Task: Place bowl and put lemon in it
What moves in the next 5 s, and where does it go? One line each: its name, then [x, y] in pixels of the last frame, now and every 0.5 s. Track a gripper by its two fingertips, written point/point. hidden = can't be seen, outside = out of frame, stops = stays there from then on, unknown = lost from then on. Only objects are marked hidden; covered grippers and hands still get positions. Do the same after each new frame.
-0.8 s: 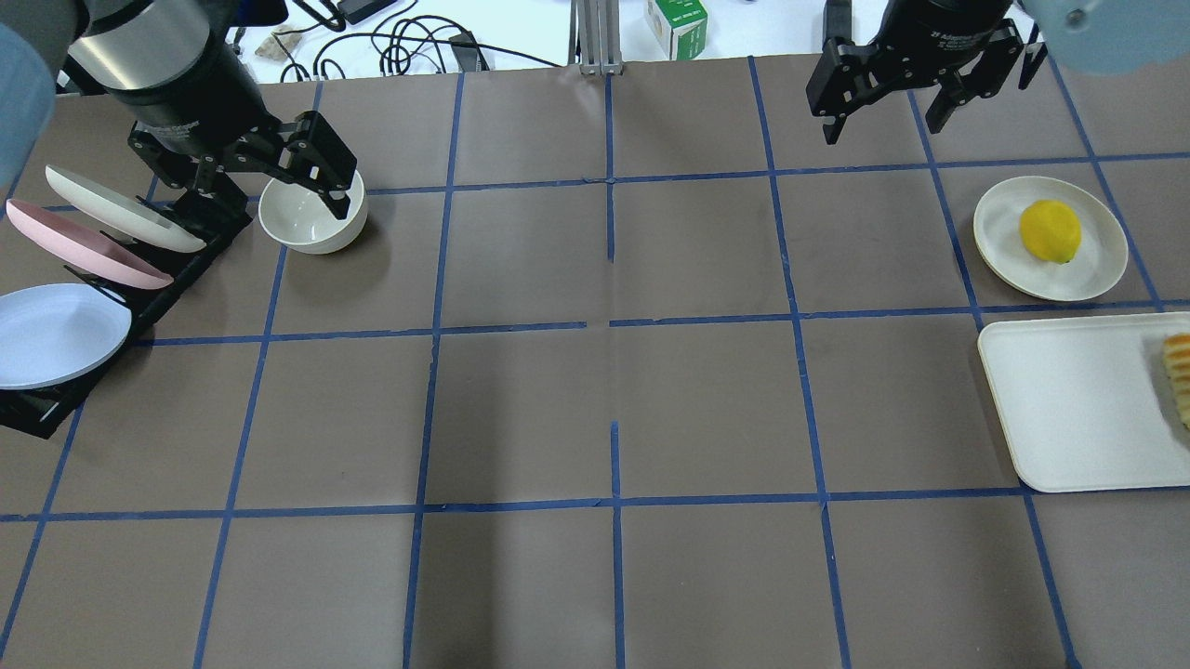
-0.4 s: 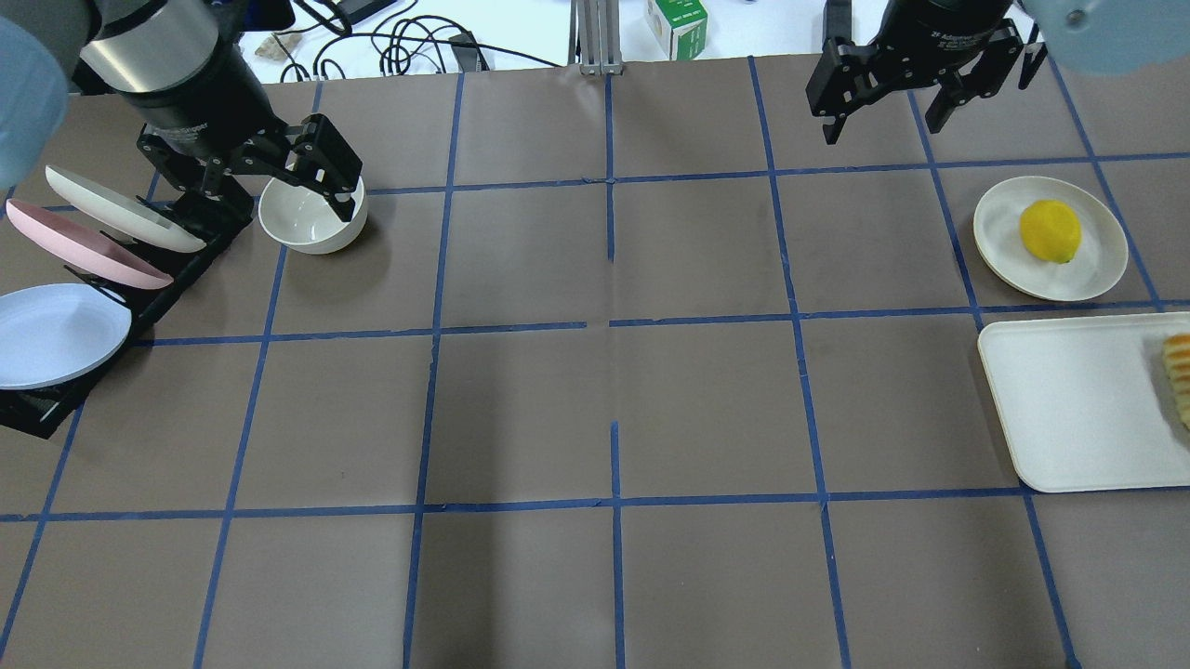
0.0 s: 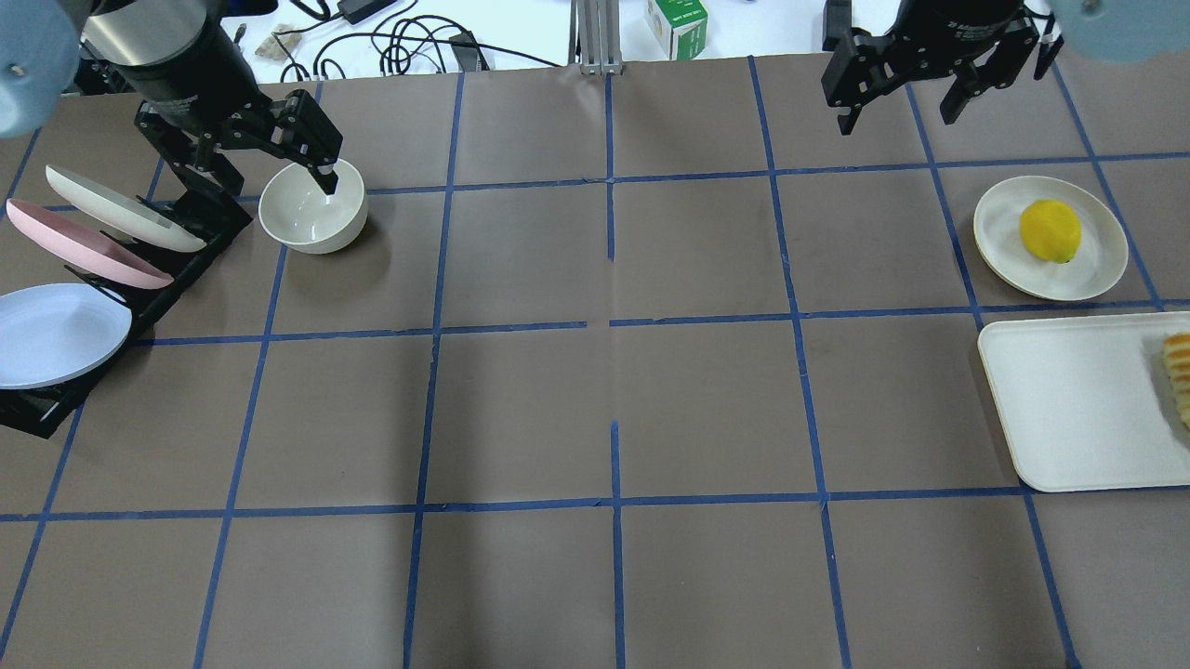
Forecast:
white bowl: [312, 206] [312, 206] [312, 206] [312, 206] [312, 206] [326, 213] [389, 198] [468, 236] [547, 274] [599, 299] [597, 299]
yellow lemon: [1051, 230] [1051, 230] [1051, 230] [1051, 230] [1056, 234] [1083, 205] [1067, 170] [959, 183] [851, 197] [752, 214] [664, 250]
robot's left gripper: [246, 189]/[331, 187] [236, 180]/[299, 183] [243, 194]/[300, 201] [243, 213]/[294, 213] [269, 226]/[292, 224] [288, 222]/[288, 222] [422, 223]/[422, 223] [543, 290]/[543, 290] [548, 314]/[548, 314] [528, 282]/[550, 277] [419, 247]/[489, 236]
robot's right gripper: [857, 127]/[951, 118] [1026, 143]/[1111, 133] [1049, 194]/[1115, 179] [1016, 237]/[1071, 222] [1038, 247]/[1075, 236] [1057, 205]/[1099, 192] [964, 174]/[1012, 160] [837, 189]/[886, 181] [774, 210]/[821, 206] [714, 229]/[760, 228] [645, 256]/[690, 256]

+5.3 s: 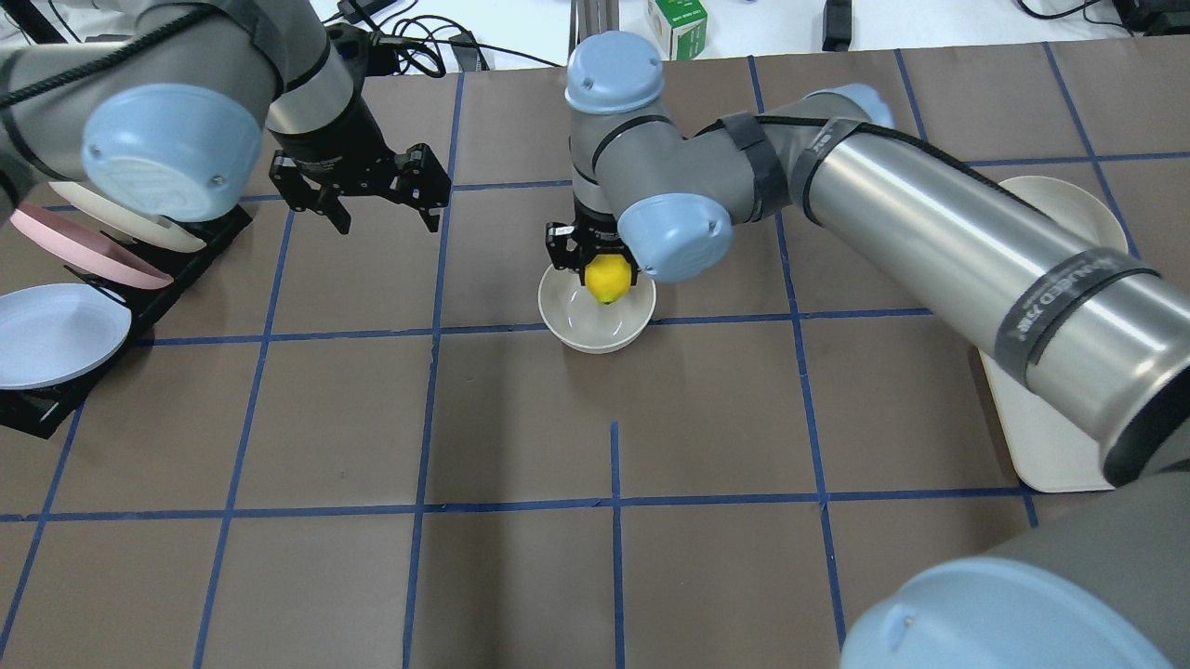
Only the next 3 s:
yellow lemon: [608, 277] [591, 304] stops
robot's left gripper: [362, 230]/[440, 227] [315, 210]/[404, 211] [297, 202]/[389, 202] [260, 198]/[354, 194] [262, 203]/[356, 198] stops
robot's right gripper: [592, 281]/[637, 282] [571, 312]/[613, 310] [567, 303]/[633, 300] [651, 232]/[731, 234] [761, 216]/[862, 221] [765, 182]/[865, 176] [780, 192]/[880, 181]

